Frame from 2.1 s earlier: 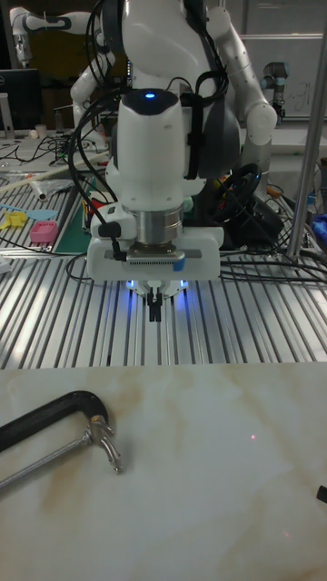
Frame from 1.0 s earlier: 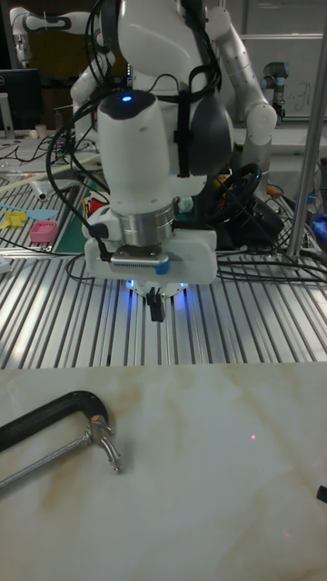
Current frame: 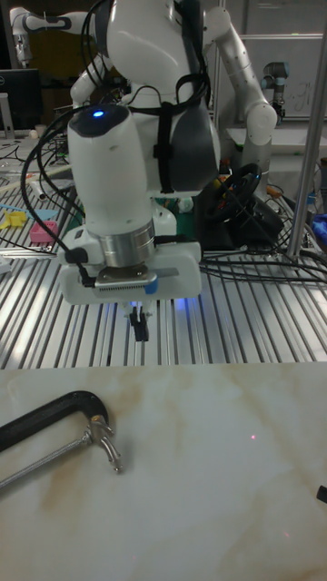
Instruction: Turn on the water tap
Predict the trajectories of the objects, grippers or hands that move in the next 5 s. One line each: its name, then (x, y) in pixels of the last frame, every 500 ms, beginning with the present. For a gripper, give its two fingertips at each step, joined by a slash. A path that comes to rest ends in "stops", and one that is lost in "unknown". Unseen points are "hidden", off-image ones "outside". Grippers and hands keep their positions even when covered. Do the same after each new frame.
robot gripper: (139, 341)/(146, 340) (135, 349)/(141, 349) (130, 358)/(137, 358) (127, 365)/(133, 366) (127, 365)/(134, 366) (125, 366)/(132, 368) (123, 368)/(130, 370) (112, 393)/(119, 395) (108, 406)/(115, 409) (103, 424)/(110, 426) (102, 442)/(108, 444)

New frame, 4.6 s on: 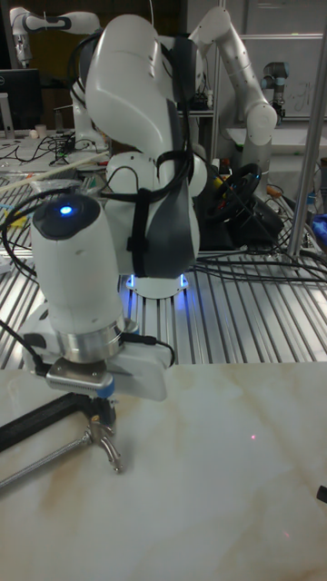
metal tap handle: (102, 425) hidden hidden hidden hidden hidden hidden hidden hidden hidden (107, 408)
robot gripper: (103, 424)/(110, 426) (101, 447)/(108, 449) (100, 470)/(106, 472) (100, 470)/(106, 472) (100, 471)/(106, 473) (100, 471)/(106, 473) (101, 469)/(107, 471) (106, 458)/(112, 460) (109, 449)/(115, 451) (112, 441)/(118, 442) (115, 432)/(121, 433)

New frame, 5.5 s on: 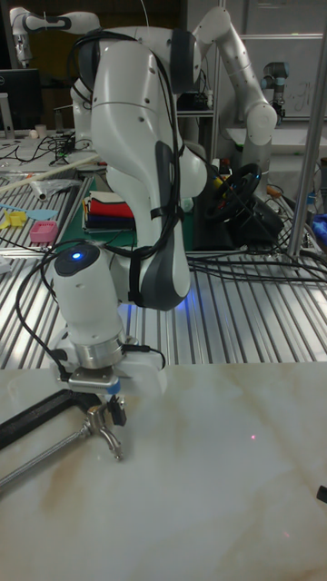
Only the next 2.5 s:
robot gripper: (117, 424)/(122, 425) (116, 422)/(122, 423) (116, 421)/(122, 422) (116, 406)/(121, 407) (115, 392)/(121, 393) (115, 378)/(121, 379)

